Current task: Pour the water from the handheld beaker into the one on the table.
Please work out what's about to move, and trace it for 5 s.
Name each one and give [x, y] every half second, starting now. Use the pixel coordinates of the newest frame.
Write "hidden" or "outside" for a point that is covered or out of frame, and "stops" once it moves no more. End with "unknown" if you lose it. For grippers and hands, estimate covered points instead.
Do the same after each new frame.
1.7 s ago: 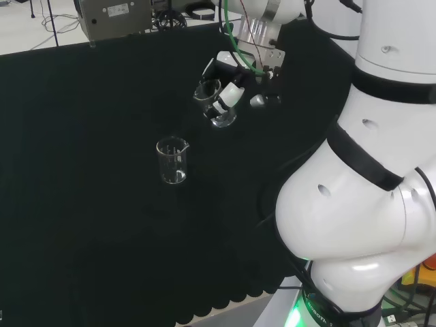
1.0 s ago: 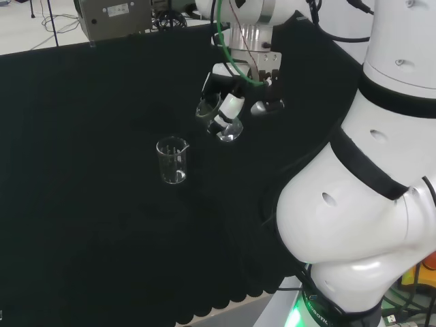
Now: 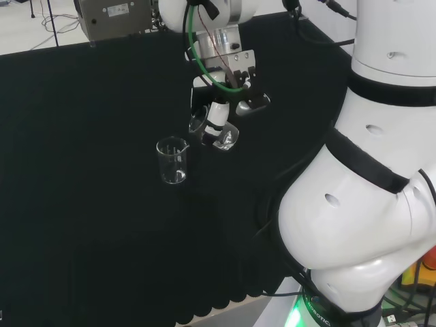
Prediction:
clear glass beaker: [214, 129] [209, 131] [206, 132] [206, 132] [205, 131] [203, 131] [201, 130] [200, 130] [200, 131] [198, 130] [197, 130]
robot's hand: [200, 136] [194, 138] [194, 140] [195, 140] [191, 139] [190, 140] [189, 139] stops

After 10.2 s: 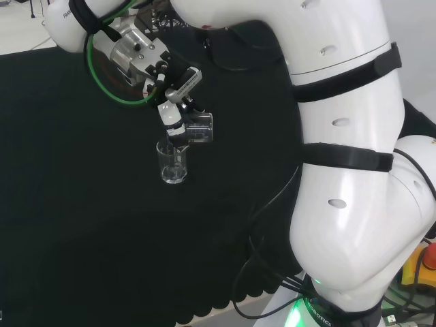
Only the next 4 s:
clear glass beaker: [190, 128] [189, 128] [189, 128] [190, 126] [191, 124] [193, 123] [195, 119] [195, 119] [195, 115]
robot's hand: [183, 138] [182, 138] [181, 138] [181, 137] [182, 134] [181, 131] [183, 127] stops

